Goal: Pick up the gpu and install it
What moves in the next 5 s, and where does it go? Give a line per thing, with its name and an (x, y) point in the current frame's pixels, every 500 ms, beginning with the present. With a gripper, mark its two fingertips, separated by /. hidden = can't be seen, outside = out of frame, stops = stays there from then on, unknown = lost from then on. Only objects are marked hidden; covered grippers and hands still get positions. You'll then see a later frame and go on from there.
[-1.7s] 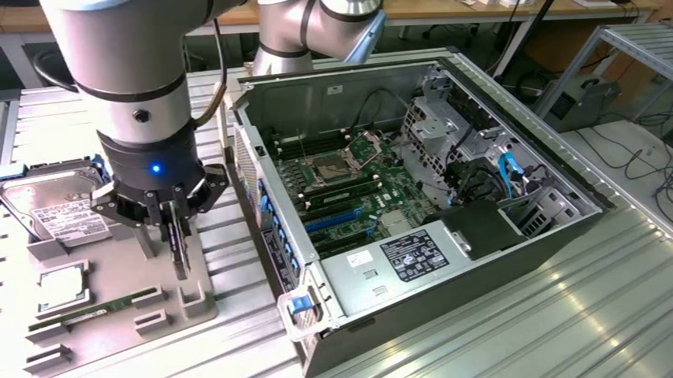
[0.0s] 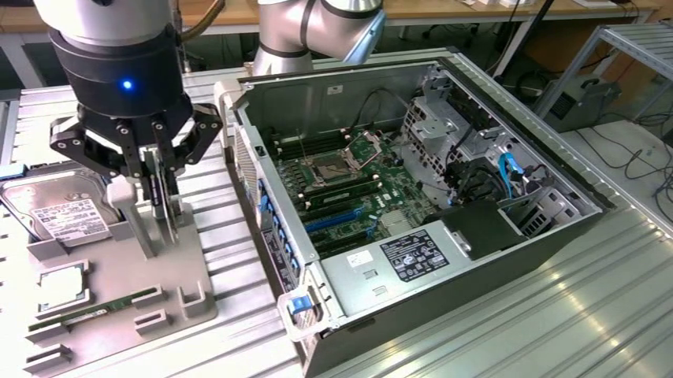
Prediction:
graphics card with black fan: (162, 196) (160, 191) (157, 183) (153, 173) (150, 164) (146, 151) (142, 142) (140, 136) (139, 132) (140, 132) (146, 132)
gripper: (242, 172)/(226, 174) (241, 167)/(225, 169) (241, 161)/(224, 163) (239, 153)/(223, 155) (238, 145)/(221, 147) (237, 138)/(220, 139) (236, 129)/(218, 130) (235, 123)/(217, 124) stops

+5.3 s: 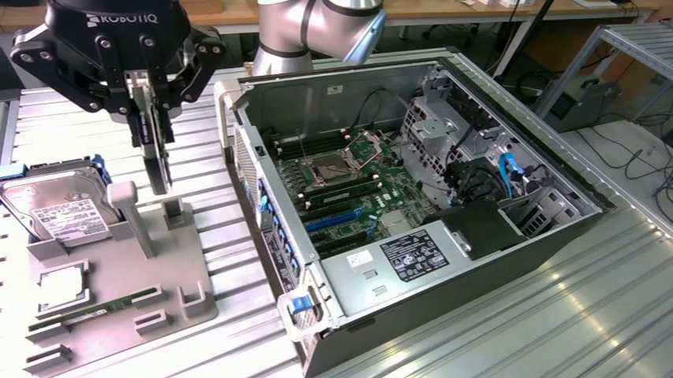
graphics card with black fan: (150, 131) (157, 130) (164, 129) (171, 128) (177, 127) (183, 126) (189, 126) (195, 125) (201, 124) (208, 124) (214, 123)
gripper: (244, 121)/(226, 122) (248, 120)/(231, 122) (253, 120)/(236, 121) (258, 119)/(240, 121) (262, 119)/(245, 120) (267, 118)/(250, 120) (272, 118)/(255, 119) (276, 118)/(259, 119) (281, 117)/(264, 118) (286, 117)/(269, 118) (291, 116)/(274, 117)

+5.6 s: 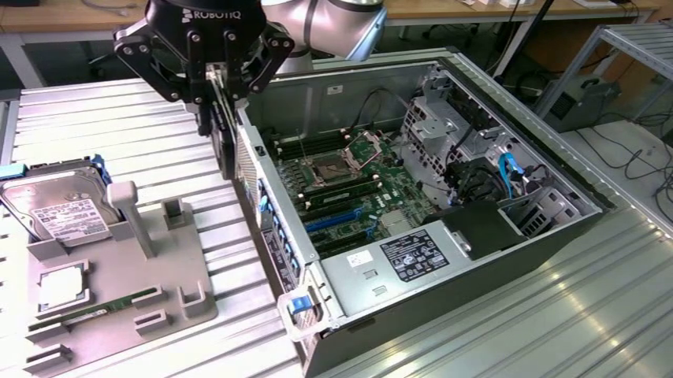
graphics card with black fan: (222, 123) (230, 122) (236, 121) (242, 120) (248, 120) (255, 119) (261, 119) (267, 119) (274, 118) (280, 118) (286, 117)
gripper: (296, 115)/(280, 117) (303, 115)/(286, 116) (308, 114)/(291, 115) (313, 114)/(297, 115) (318, 113)/(302, 114) (323, 113)/(308, 114) (328, 112)/(313, 113) (333, 112)/(318, 113) (338, 111)/(323, 112) (343, 111)/(328, 112) (348, 111)/(333, 111)

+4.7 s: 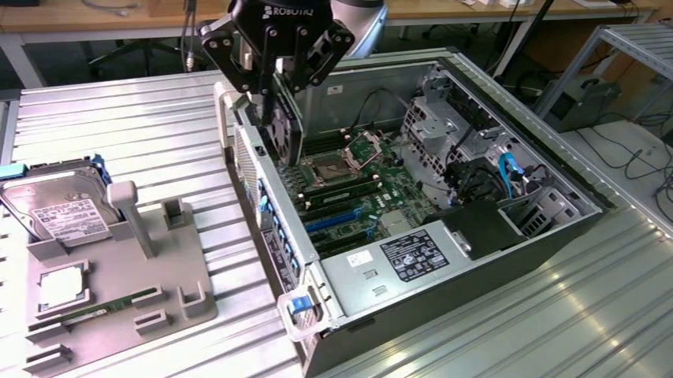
graphics card with black fan: (283, 118) (287, 117) (292, 117) (296, 117) (298, 117) (301, 117) (304, 117) (307, 117) (310, 117) stops
gripper: (345, 111)/(330, 112) (349, 111)/(334, 112) (355, 110)/(340, 112) (357, 110)/(342, 112) (359, 111)/(345, 112) (361, 111)/(347, 112) (364, 111)/(349, 113) (367, 111)/(352, 113) (369, 111)/(354, 113) stops

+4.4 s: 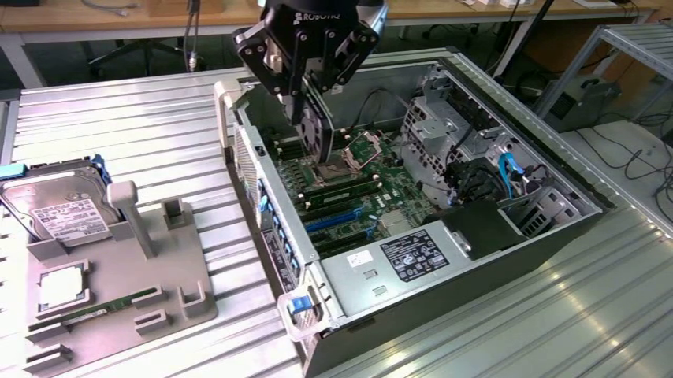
graphics card with black fan: (312, 117) (315, 117) (318, 117) (323, 117) (327, 116) (332, 116) (337, 115) (343, 115) (347, 114) (351, 114) (355, 113)
gripper: (370, 111)/(356, 113) (372, 111)/(358, 113) (375, 111)/(360, 113) (379, 111)/(364, 113) (383, 111)/(369, 113) (386, 110)/(372, 112) (391, 110)/(377, 112) (396, 110)/(382, 112) (399, 109)/(386, 111) (403, 109)/(390, 111) (407, 109)/(393, 111)

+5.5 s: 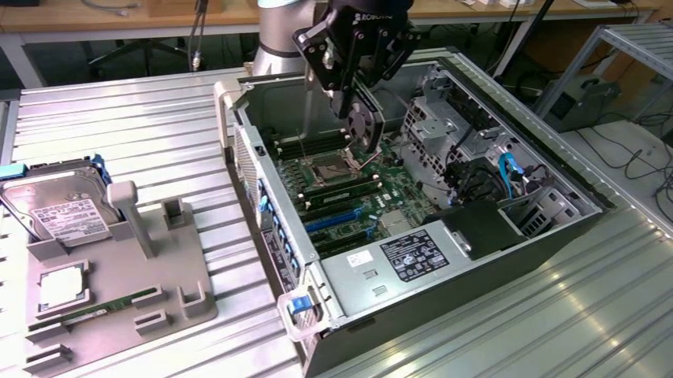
graphics card with black fan: (360, 112) (364, 112) (367, 112) (370, 112) (374, 112) (377, 111) (384, 111) (392, 110) (402, 108) (416, 106) (431, 104)
gripper: (410, 108)/(397, 110) (413, 108)/(400, 110) (417, 108)/(404, 110) (420, 108)/(408, 110) (424, 107)/(411, 109) (426, 107)/(413, 109) (431, 107)/(418, 109) (439, 106)/(426, 108) (449, 106)/(437, 108) (465, 105)/(454, 107) (478, 105)/(467, 107)

